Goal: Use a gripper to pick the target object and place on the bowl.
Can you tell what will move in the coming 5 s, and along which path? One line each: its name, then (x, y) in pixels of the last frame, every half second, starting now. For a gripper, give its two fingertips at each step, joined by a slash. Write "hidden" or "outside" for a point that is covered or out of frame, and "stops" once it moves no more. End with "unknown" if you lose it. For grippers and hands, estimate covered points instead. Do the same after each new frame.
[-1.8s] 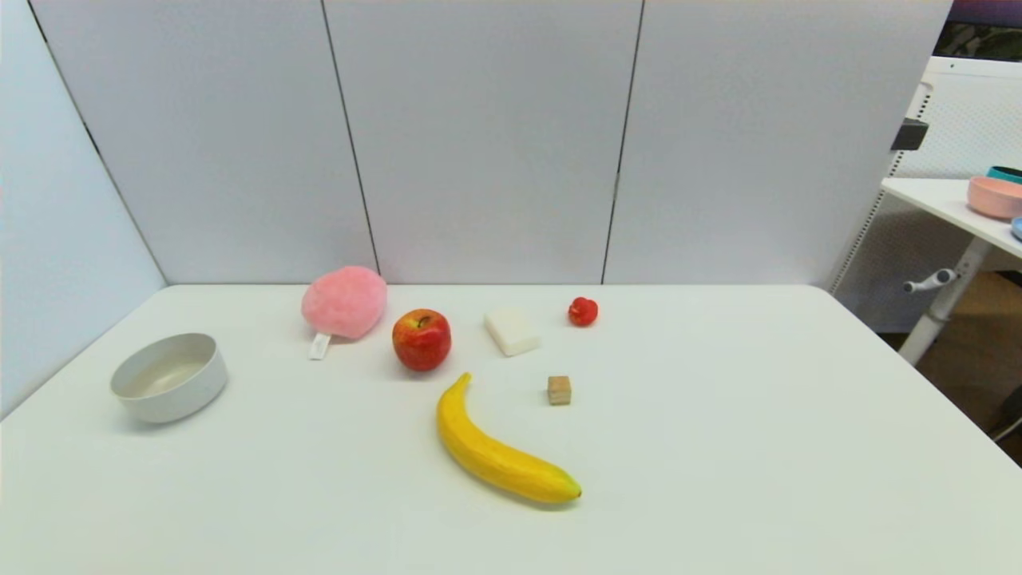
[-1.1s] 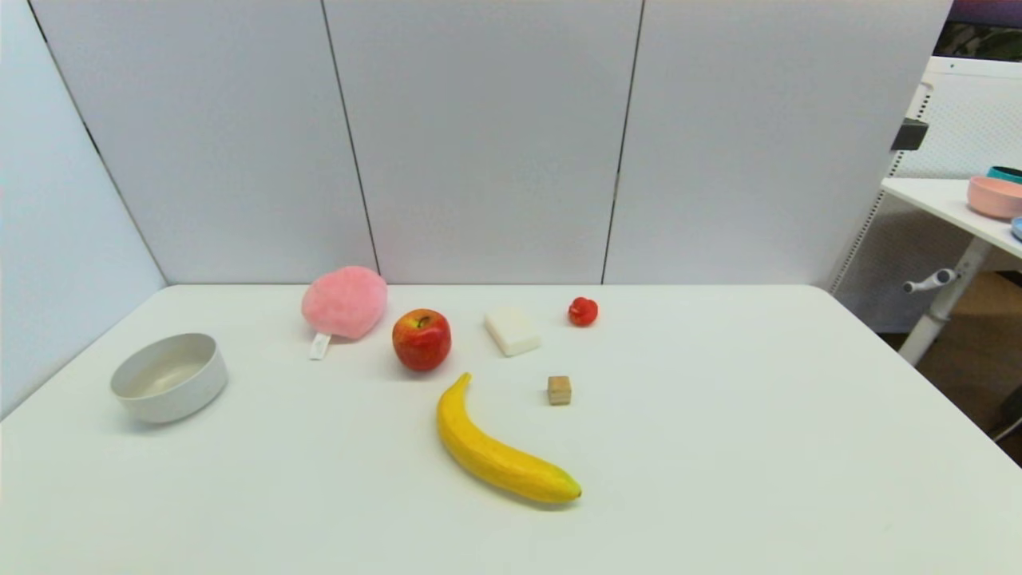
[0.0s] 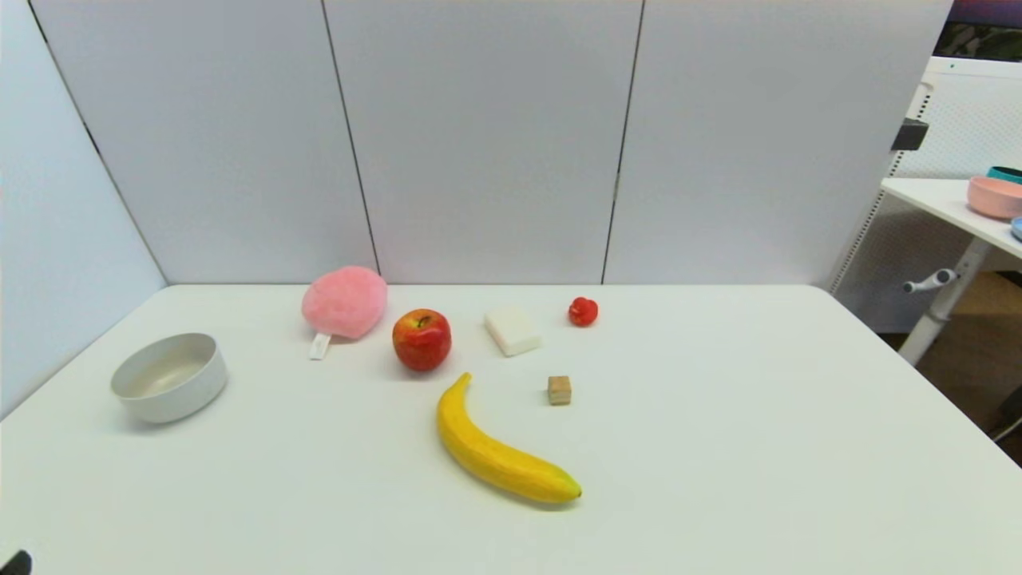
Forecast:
black robot gripper: (21, 553)/(27, 557) outside (279, 40)/(279, 51) (427, 106)/(427, 115) (574, 223)/(575, 230) (603, 293)/(618, 302) (586, 329)/(624, 341) (567, 349)/(620, 360) (547, 362)/(613, 371) (538, 372)/(606, 379) (534, 379)/(598, 386)

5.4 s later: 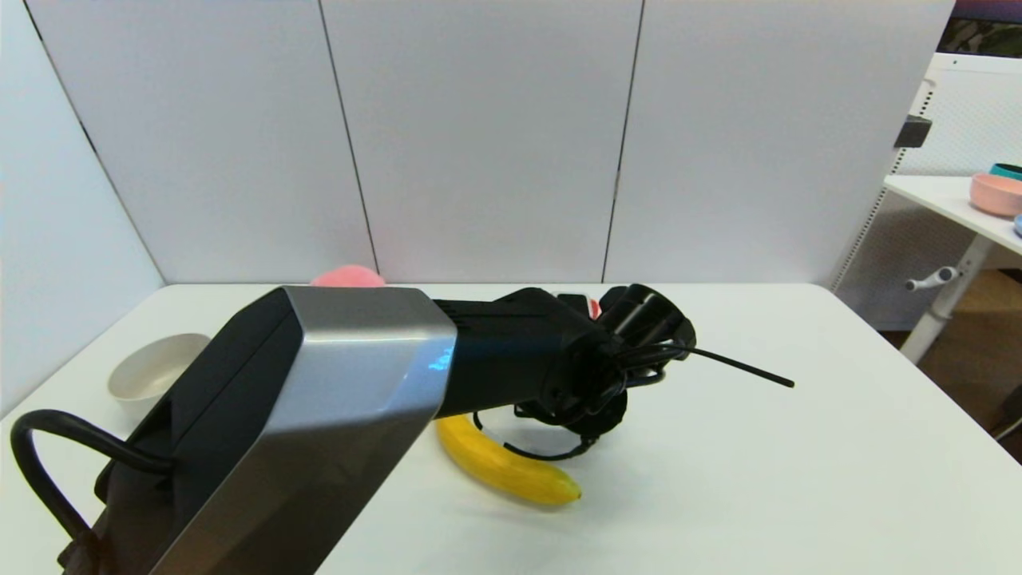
small wooden cube: hidden hidden hidden hidden hidden hidden hidden (114, 297) (123, 340) (135, 361) (164, 390)
black robot gripper: (532, 385)/(592, 391) (538, 387)/(584, 391) (544, 389)/(575, 391) (544, 368)/(571, 370) (540, 331)/(569, 334) (251, 188)/(285, 190) (164, 237)/(198, 237) (98, 298)/(130, 297) (107, 343)/(139, 339) (119, 366)/(152, 360) (107, 358)/(166, 348)

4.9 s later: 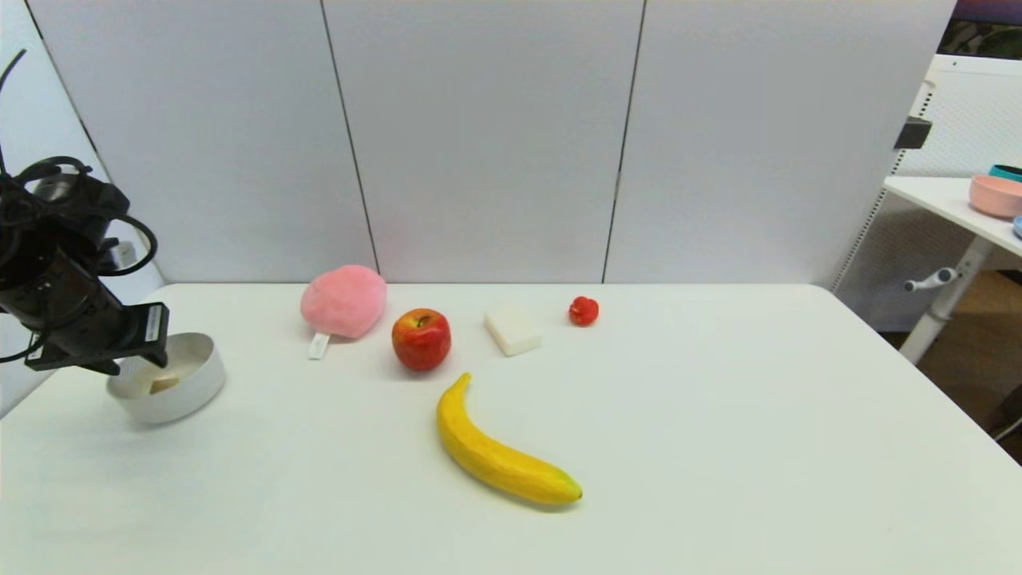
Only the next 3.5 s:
black robot gripper: (113, 371)/(163, 363) (86, 314)/(164, 301) (10, 138)/(43, 125) (18, 241)/(23, 237) (18, 451)/(76, 469) (0, 546)/(115, 573) outside outside

